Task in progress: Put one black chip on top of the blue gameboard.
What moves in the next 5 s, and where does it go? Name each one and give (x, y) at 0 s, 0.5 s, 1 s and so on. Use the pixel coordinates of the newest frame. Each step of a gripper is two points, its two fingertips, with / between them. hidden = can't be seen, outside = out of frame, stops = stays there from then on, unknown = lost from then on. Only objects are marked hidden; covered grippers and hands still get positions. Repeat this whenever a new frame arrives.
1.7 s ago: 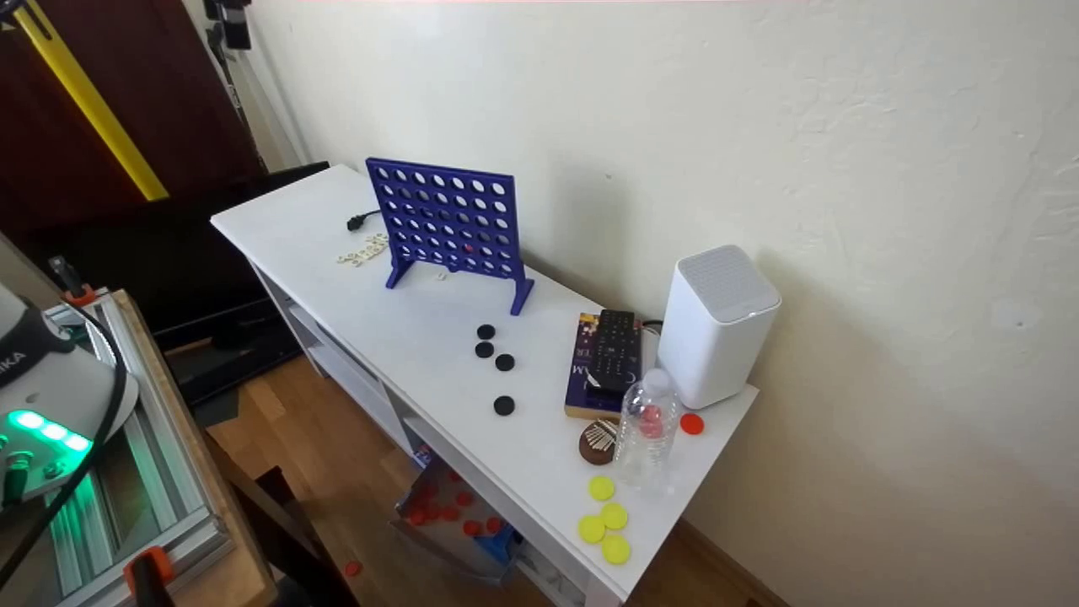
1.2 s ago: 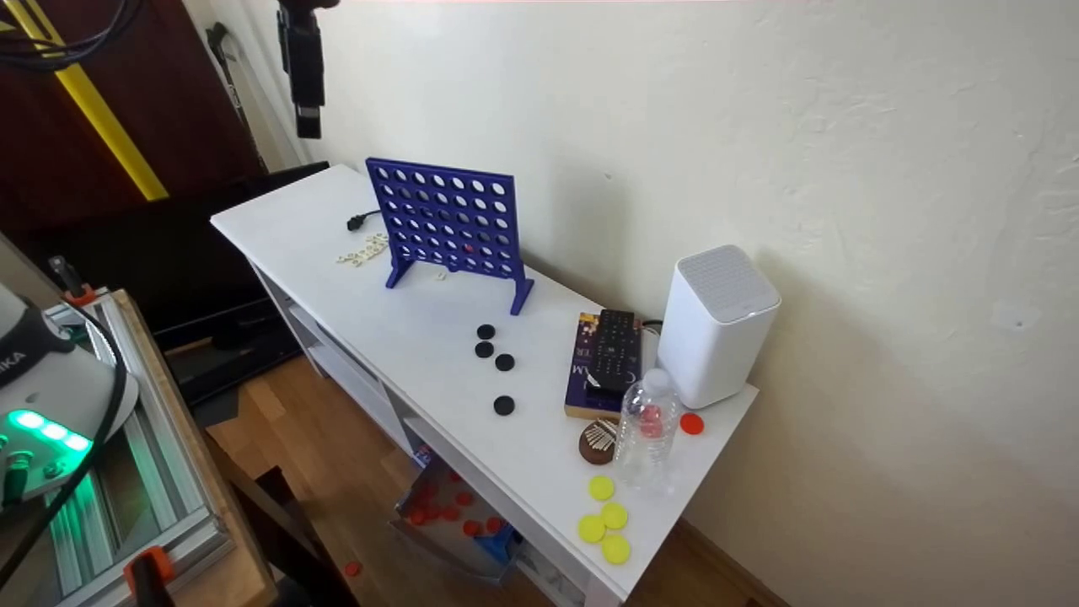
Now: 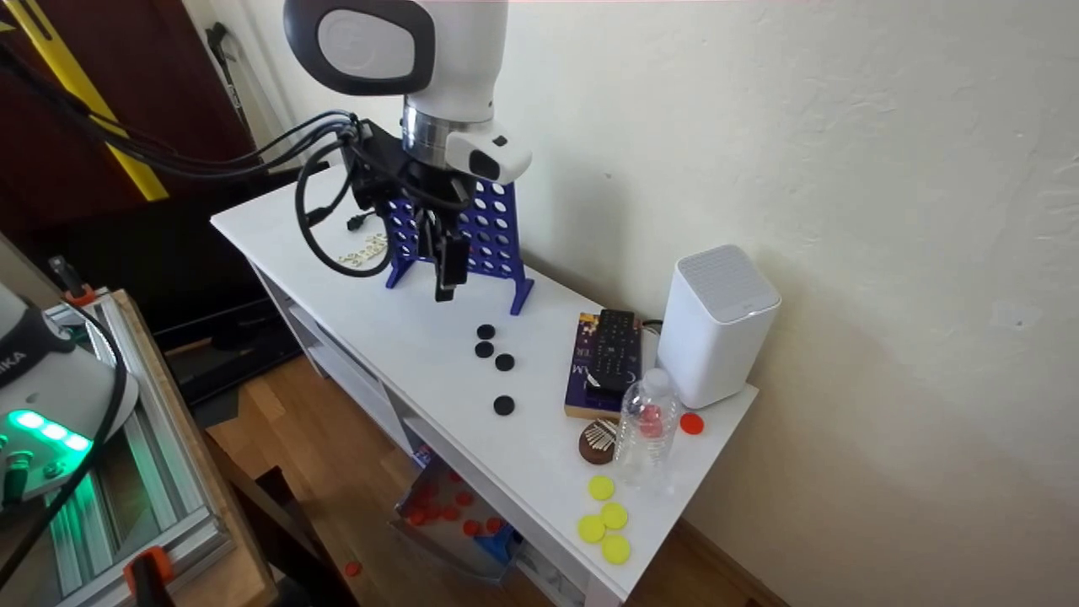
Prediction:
gripper: (443, 300)/(426, 260) (446, 301)/(430, 260) (482, 331)/(462, 294) (509, 365)/(483, 332) (527, 377)/(500, 346) (529, 379)/(501, 349) (528, 377)/(501, 348) (523, 381)/(496, 349) (516, 377)/(498, 356) stops

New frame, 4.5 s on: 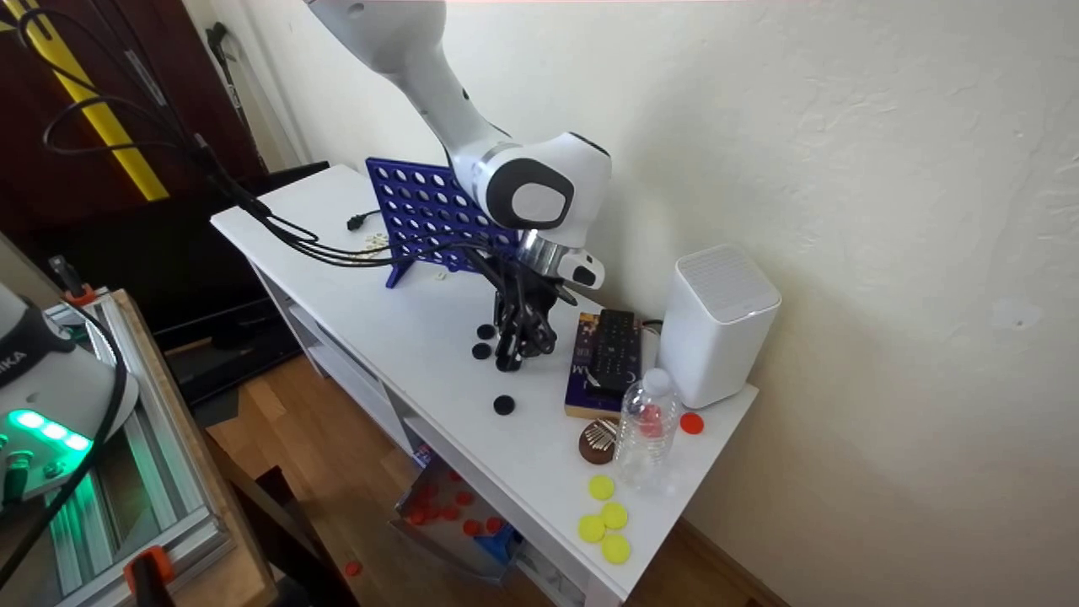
black chip: (506, 364) (509, 365) (506, 346) (502, 322) (489, 268) (487, 207) (487, 194) (485, 186) (483, 179) (480, 172) hidden
gripper: (511, 372)/(501, 360) (516, 373)/(506, 361) (526, 358)/(513, 347) (511, 328)/(494, 319) (499, 271)/(480, 263) (495, 211)/(475, 204) (489, 192)/(469, 185) (489, 177)/(468, 169) (490, 164)/(470, 157) stops

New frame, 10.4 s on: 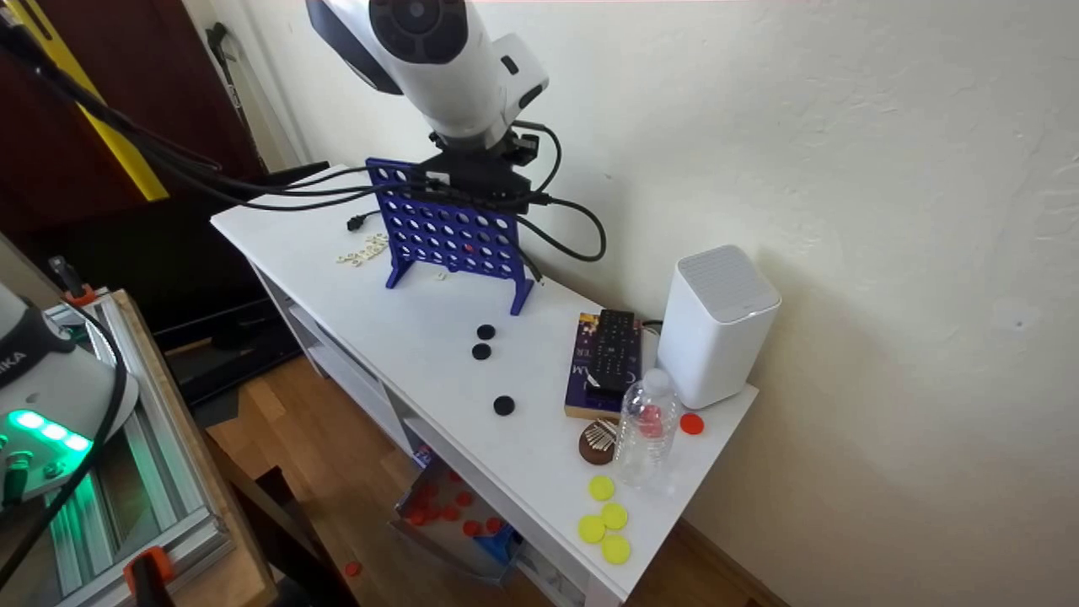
black chip: (480, 351) (480, 351) (480, 351) (480, 351) (480, 351) (480, 351) (480, 351) (472, 361) (462, 373) stops
blue gameboard: (450, 226) (450, 226) (450, 226) (446, 230) (448, 228) (465, 222) (479, 220) stops
gripper: (508, 169)/(487, 167) (506, 172)/(485, 169) (506, 172)/(485, 169) (501, 178)/(480, 176) (500, 179)/(479, 178) (508, 182)/(461, 178) (509, 184)/(452, 179) (508, 176)/(452, 172) (507, 156)/(450, 155) (503, 167)/(443, 159) (484, 230)/(428, 210)

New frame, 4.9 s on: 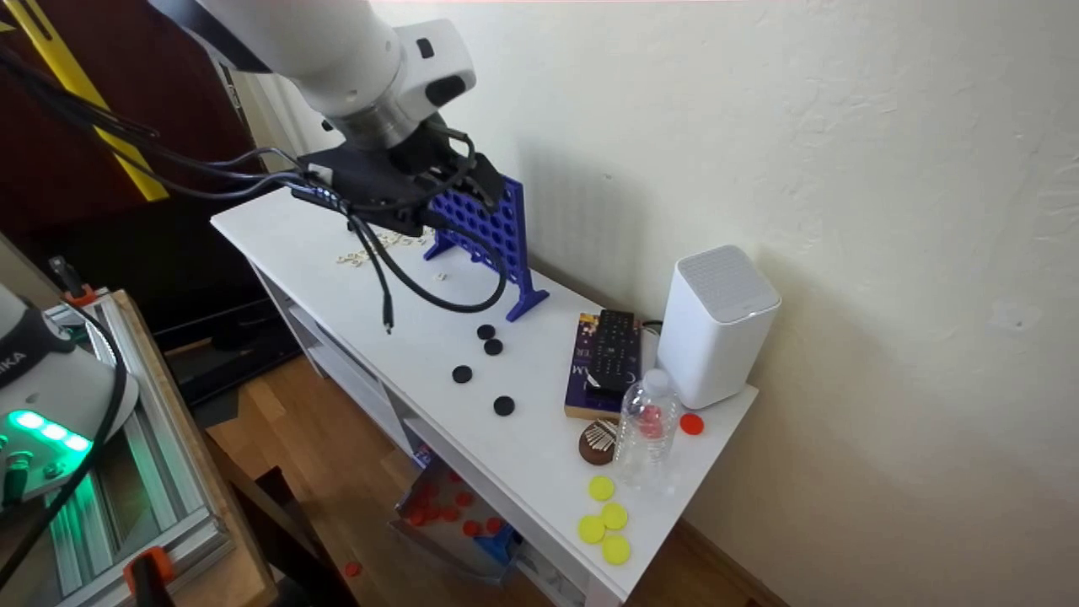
gripper: (490, 211)/(433, 194) (476, 290)/(421, 262) (460, 331)/(406, 299) (463, 343)/(416, 314) (468, 363)/(425, 337) (481, 380)/(437, 354) (486, 382)/(444, 358) (484, 383)/(444, 359) (485, 382)/(446, 360) (483, 380)/(452, 362) (477, 377)/(462, 368)

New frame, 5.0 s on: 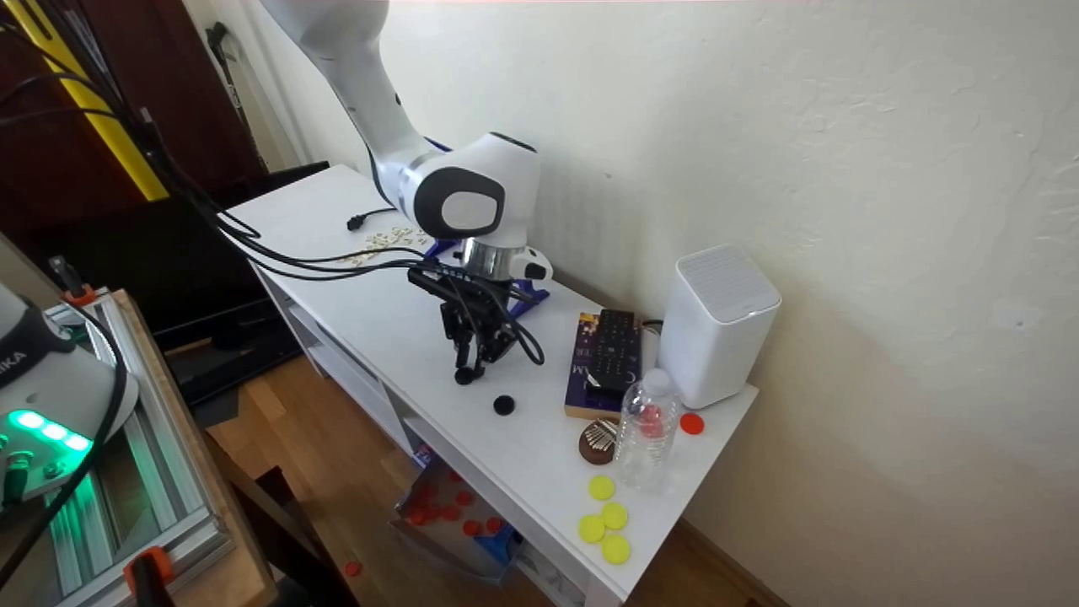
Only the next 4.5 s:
black chip: (464, 376) (464, 376) (464, 376) (470, 362) (480, 340) (490, 317) (484, 263) (493, 203) (487, 203) (487, 189)
gripper: (477, 377)/(462, 368) (481, 385)/(445, 363) (478, 386)/(454, 371) (472, 384)/(455, 374) (493, 363)/(476, 354) (501, 319)/(482, 312) (493, 265)/(475, 258) (502, 203)/(484, 197) (491, 206)/(472, 201) (495, 192)/(476, 187)

